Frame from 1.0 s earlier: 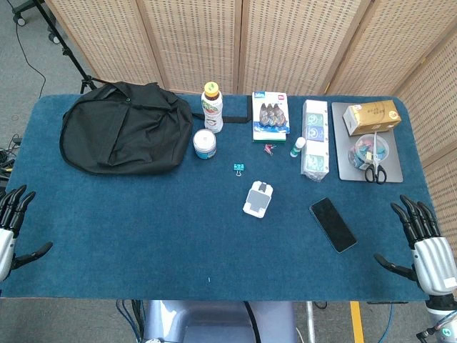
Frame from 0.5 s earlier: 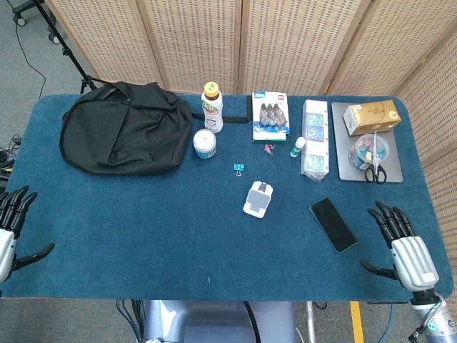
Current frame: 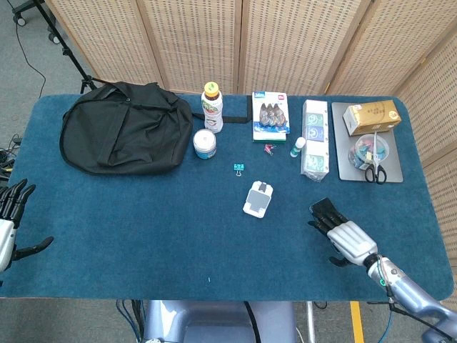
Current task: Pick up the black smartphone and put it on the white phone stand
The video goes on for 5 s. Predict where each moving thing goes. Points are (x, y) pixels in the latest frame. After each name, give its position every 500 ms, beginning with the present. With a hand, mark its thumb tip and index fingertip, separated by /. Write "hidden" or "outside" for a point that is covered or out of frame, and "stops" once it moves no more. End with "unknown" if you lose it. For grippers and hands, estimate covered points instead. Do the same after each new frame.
black smartphone: (333, 225) (333, 225) (333, 225) (334, 226) (342, 226) (347, 227) (347, 227) (350, 230) (364, 241) stops
right robot hand: (330, 259)/(308, 223) (317, 235)/(296, 209) (321, 233)/(300, 203) (325, 227)/(309, 195) (344, 227)/(331, 193) (367, 232)/(356, 192) (347, 223)/(333, 194) (350, 224)/(338, 198) (372, 228)/(363, 203) (377, 232)/(366, 205) (390, 254)/(367, 220)

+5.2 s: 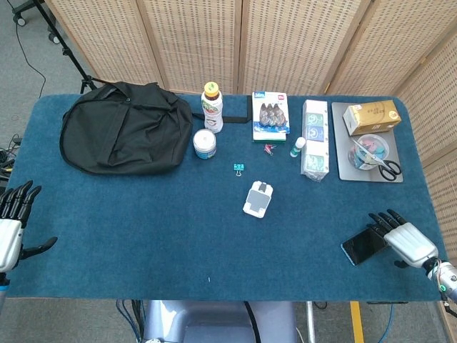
black smartphone: (366, 244) (366, 244) (366, 243) (364, 240) (358, 229) (328, 199) (282, 189) (258, 191) (259, 190) (260, 194) (261, 196)
left robot hand: (57, 238)/(41, 186) (58, 238)/(42, 187) (59, 238)/(44, 187) (59, 238)/(44, 187) (58, 238)/(41, 186) (55, 239)/(37, 186) (54, 239)/(37, 187) (53, 239)/(34, 187) (51, 239)/(31, 186) stops
right robot hand: (396, 263)/(367, 226) (376, 263)/(348, 228) (370, 261)/(346, 229) (366, 258)/(347, 230) (359, 248)/(341, 223) (327, 224)/(304, 205) (282, 208)/(258, 196) (270, 202)/(242, 188) (272, 199)/(243, 188) (273, 202)/(245, 192) (274, 204)/(246, 194)

